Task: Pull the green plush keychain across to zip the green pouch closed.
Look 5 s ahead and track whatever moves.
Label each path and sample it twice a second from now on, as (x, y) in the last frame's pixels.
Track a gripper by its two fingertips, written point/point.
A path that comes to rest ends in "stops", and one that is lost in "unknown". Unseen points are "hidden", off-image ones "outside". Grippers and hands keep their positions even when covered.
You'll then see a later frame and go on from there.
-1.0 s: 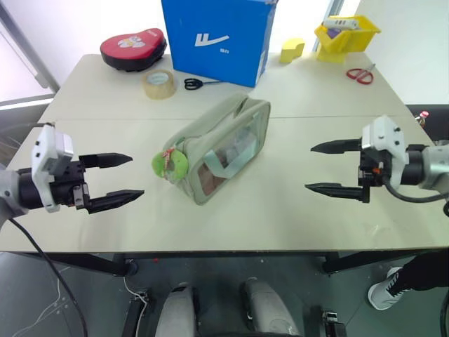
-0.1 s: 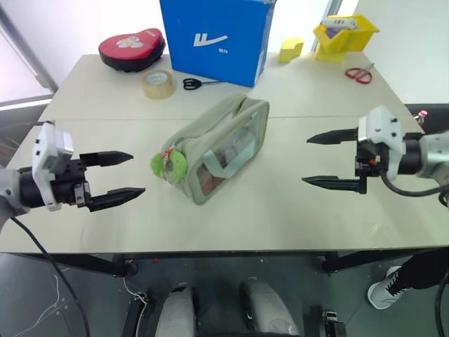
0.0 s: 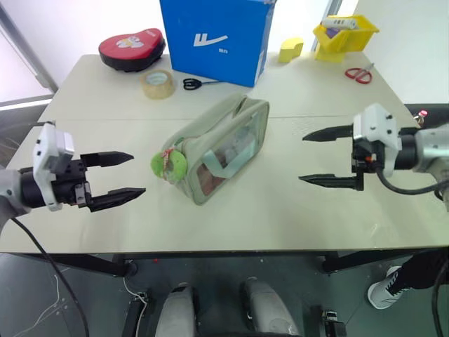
green pouch with clear window: (215, 147) (214, 148) (212, 148) (219, 148) (258, 150) (241, 154) (229, 157) (231, 157) (229, 156) stops
green plush keychain: (168, 164) (167, 164) (166, 164) (170, 159) (194, 136) (175, 139) (164, 145) (166, 144) (164, 144) (163, 143) (168, 139)
left gripper: (135, 157)/(147, 190) (138, 145)/(150, 180) (142, 134)/(153, 170) (144, 128)/(155, 163) (143, 124)/(155, 158) (149, 124)/(159, 157) (149, 125)/(159, 159) (148, 129)/(158, 163) (147, 131)/(157, 164) (153, 141)/(162, 165) (168, 147)/(168, 152)
right gripper: (302, 139)/(298, 178) (269, 135)/(267, 162) (236, 131)/(235, 146) (222, 129)/(222, 137) (253, 131)/(249, 142) (230, 140)/(229, 152) (226, 140)/(226, 178) (271, 121)/(267, 155) (282, 151)/(279, 156) stops

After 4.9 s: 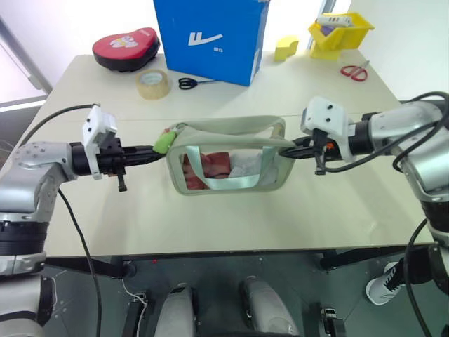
green plush keychain: (165, 142) (179, 129) (198, 122) (208, 124) (208, 124) (208, 124) (208, 124) (208, 123) (263, 114) (310, 148) (299, 172)
left gripper: (165, 150)/(166, 154) (179, 137)/(180, 142) (198, 130)/(198, 136) (194, 117)/(199, 150) (159, 134)/(168, 166) (175, 147)/(177, 152) (176, 146)/(178, 151) (177, 146)/(180, 150) (175, 146)/(177, 150) (173, 149)/(176, 153) (171, 150)/(174, 154)
right gripper: (281, 148)/(279, 154) (279, 148)/(276, 153) (277, 148)/(274, 153) (276, 148)/(274, 153) (276, 148)/(274, 152) (276, 148)/(274, 152) (246, 137)/(243, 143) (216, 125)/(213, 133) (263, 110)/(261, 118) (306, 143)/(304, 149) (305, 152)/(298, 168)

